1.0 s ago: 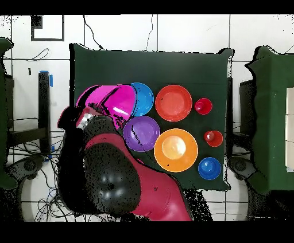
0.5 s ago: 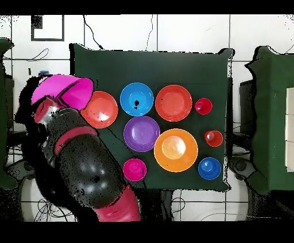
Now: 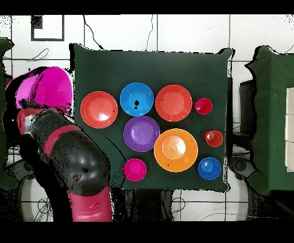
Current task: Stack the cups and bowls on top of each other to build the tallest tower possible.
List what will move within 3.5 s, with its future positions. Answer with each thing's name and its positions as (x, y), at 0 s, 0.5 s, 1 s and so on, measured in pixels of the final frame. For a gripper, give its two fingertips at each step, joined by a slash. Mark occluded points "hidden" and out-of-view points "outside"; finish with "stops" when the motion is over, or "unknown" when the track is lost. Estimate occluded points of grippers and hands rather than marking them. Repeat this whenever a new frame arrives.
large pink bowl: (45, 91) (51, 85) (70, 83) (89, 82) (91, 86) (84, 89) (63, 93) (51, 92)
gripper: (26, 100)/(26, 100) (36, 96)/(36, 96) (61, 90)/(61, 90) (85, 86)/(85, 86) (89, 90)/(89, 90) (80, 95)/(80, 95) (60, 99)/(60, 99) (48, 98)/(48, 98)

